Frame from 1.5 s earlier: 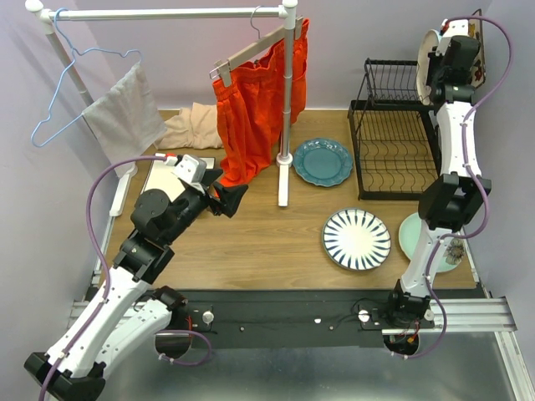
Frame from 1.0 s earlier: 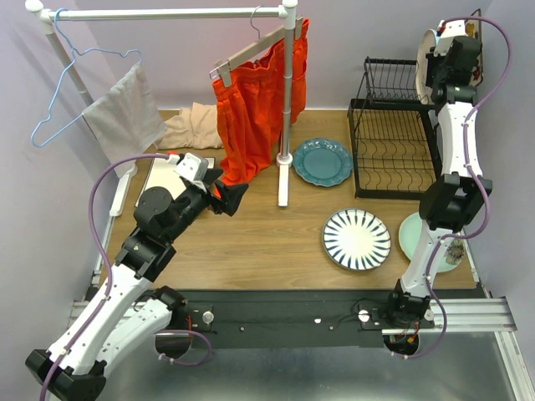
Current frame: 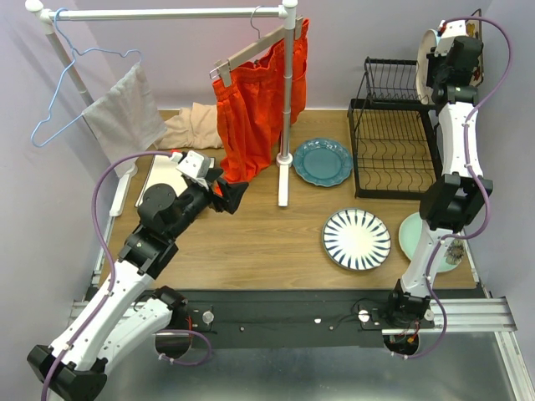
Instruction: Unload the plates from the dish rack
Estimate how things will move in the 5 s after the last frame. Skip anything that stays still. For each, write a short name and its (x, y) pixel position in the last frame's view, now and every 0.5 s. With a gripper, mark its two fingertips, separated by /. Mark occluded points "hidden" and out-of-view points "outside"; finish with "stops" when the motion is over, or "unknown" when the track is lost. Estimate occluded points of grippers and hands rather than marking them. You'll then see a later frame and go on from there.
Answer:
cream and blue plate: (430, 67) (437, 55) (444, 43) (434, 52) (407, 92) (372, 154) (345, 195) (314, 210) (284, 228) (275, 242) (273, 246)
robot's right gripper: (435, 70)/(439, 70) (439, 64)/(443, 64) (457, 41)/(462, 40) (441, 52)/(445, 52) (419, 98)/(422, 99) (383, 158)/(384, 159) (364, 194)/(365, 195) (323, 210)/(325, 211) (287, 227)/(289, 228) (285, 237)/(287, 238) (284, 242)/(286, 242)

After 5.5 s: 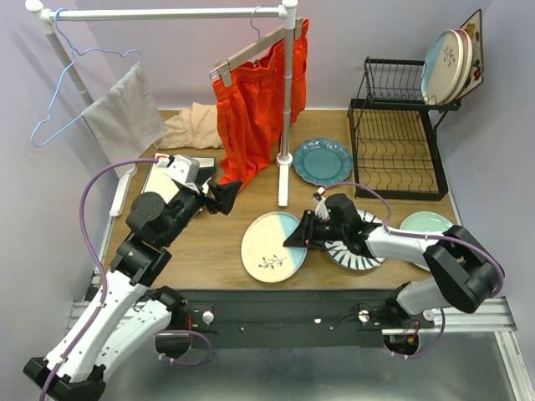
robot's right gripper: (284, 243)/(288, 245) (287, 247)/(295, 249) (287, 238)/(296, 240) (289, 239)/(300, 241) (293, 243)/(308, 244) (292, 236)/(306, 236) (292, 222)/(307, 222) (309, 156)/(326, 156) (408, 78)/(428, 83) (431, 70)/(450, 74) (435, 66)/(453, 69)

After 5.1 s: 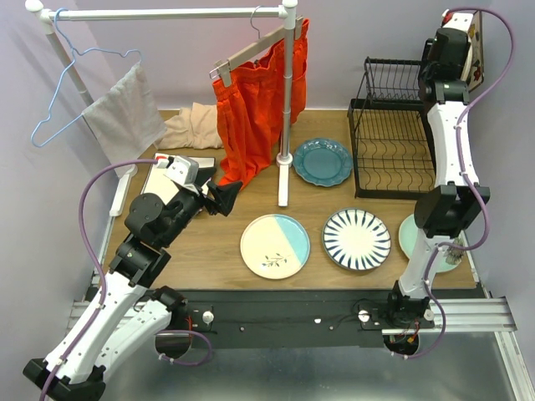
robot's right gripper: (435, 68)/(453, 70) (446, 67)/(465, 69) (449, 73)/(467, 75) (450, 69)/(470, 72) (450, 64)/(466, 67) (444, 70)/(461, 72) (440, 72)/(457, 74) (434, 71)/(450, 71) (440, 71)/(447, 71) stops

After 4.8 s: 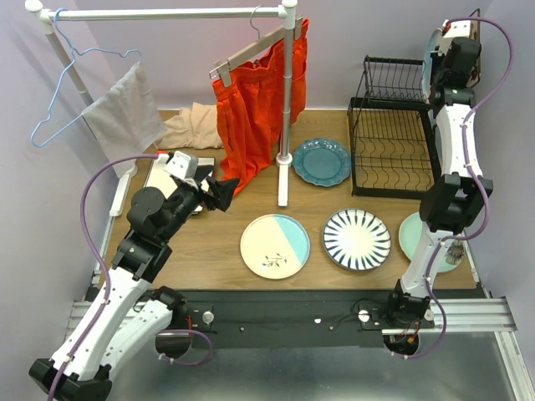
cream and blue plate: (434, 66) (435, 66) (437, 66) (439, 66) (441, 64) (450, 53) (449, 44) (431, 53) (408, 86) (367, 152) (318, 200)
robot's right gripper: (441, 69)/(447, 69) (443, 69)/(448, 69) (443, 69)/(448, 69) (445, 69)/(449, 69) (449, 67)/(453, 67) (460, 55)/(464, 56) (456, 51)/(460, 52) (444, 55)/(447, 57) (425, 85)/(427, 87) (385, 157)/(387, 158) (340, 197)/(342, 199)

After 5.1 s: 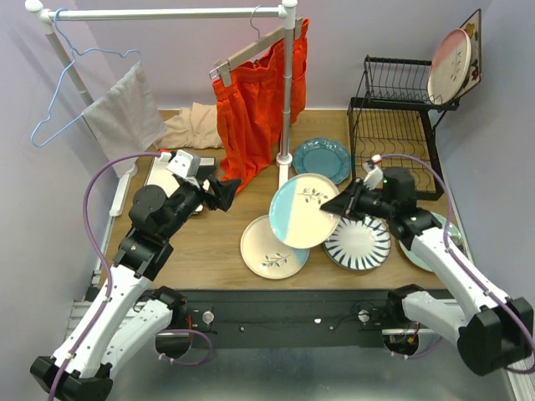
cream and blue plate: (305, 211) (285, 226) (278, 236) (278, 242) (280, 242) (281, 242) (279, 243) (277, 244) stops
robot's right gripper: (322, 206)/(324, 207) (300, 220)/(302, 220) (293, 228)/(295, 229) (293, 234)/(295, 234) (297, 232)/(302, 234) (301, 227)/(308, 228) (305, 229)/(309, 230) (306, 230)/(307, 231) (304, 226)/(310, 227) (313, 153)/(337, 157) (398, 72)/(429, 81)

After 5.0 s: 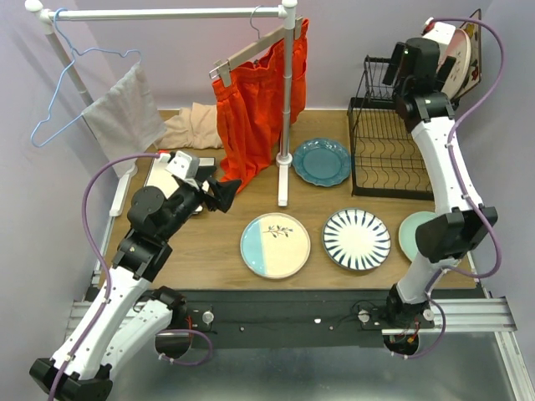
cream and pink plate: (449, 67) (449, 67) hidden hidden (445, 66) (443, 66) (443, 66) (445, 66) (448, 66) (449, 65) (464, 48)
robot's right gripper: (399, 72)/(429, 81) (435, 67)/(458, 73) (448, 64)/(469, 69) (448, 68)/(469, 73) (440, 71)/(460, 74) (445, 73)/(454, 74) (447, 72)/(455, 72) (449, 70)/(456, 70) (454, 63)/(459, 63) (455, 62)/(460, 62) (472, 43)/(476, 43)

